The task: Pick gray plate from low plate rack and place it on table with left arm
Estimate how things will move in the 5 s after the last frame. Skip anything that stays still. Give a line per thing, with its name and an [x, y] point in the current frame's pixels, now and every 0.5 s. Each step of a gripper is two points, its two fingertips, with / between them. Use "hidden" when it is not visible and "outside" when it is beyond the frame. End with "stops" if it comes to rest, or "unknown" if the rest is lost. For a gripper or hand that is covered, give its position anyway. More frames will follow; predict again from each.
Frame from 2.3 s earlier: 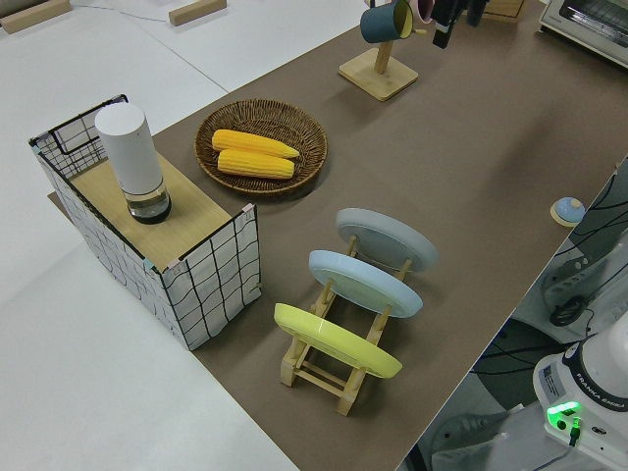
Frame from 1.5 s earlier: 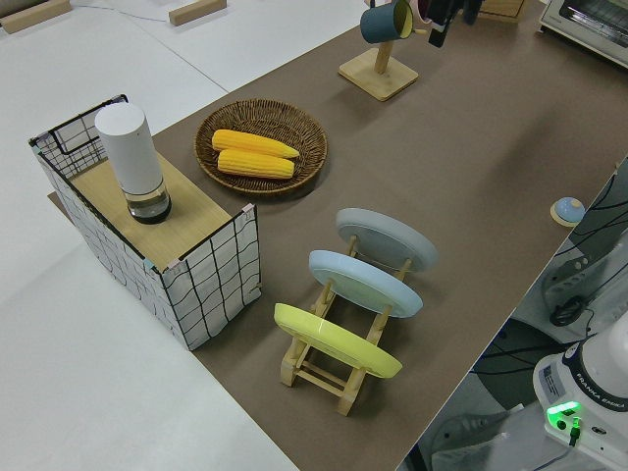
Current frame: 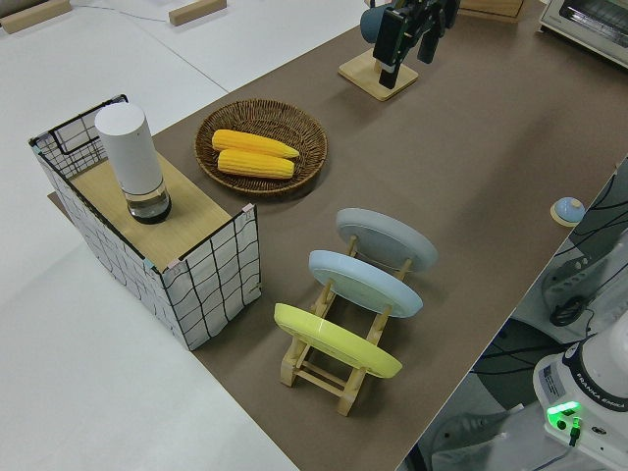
gray plate: [387, 240] [387, 240] [387, 240] [387, 240] [387, 240] [387, 239] [388, 236] [389, 223] [397, 188] [424, 165] [451, 143]
robot's left gripper: [422, 64]/[387, 87] [406, 101]/[372, 124] [395, 158]/[363, 183] [388, 200]/[356, 226] [388, 220]/[357, 247] [378, 237]/[368, 246] [378, 236]/[374, 239] [377, 222]/[374, 225] [383, 177]/[380, 180] [411, 149]/[408, 152] [441, 131]/[438, 135]

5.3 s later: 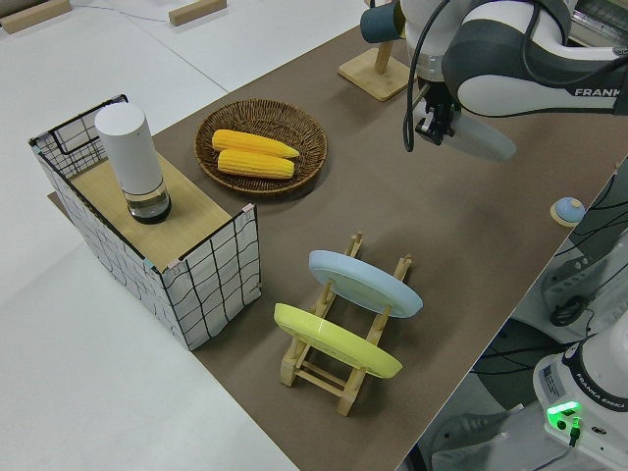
gray plate: [465, 131] [464, 152] hidden hidden hidden hidden hidden [440, 212] stops
robot's left gripper: [450, 133]/[447, 137] [449, 155]/[446, 159] [445, 175]/[442, 179] [438, 198]/[435, 202] [434, 207]/[431, 211] [436, 207]/[423, 220] [436, 192]/[405, 220] [422, 177]/[388, 206] [423, 115]/[390, 149] [433, 70]/[400, 100] [438, 61]/[402, 85]

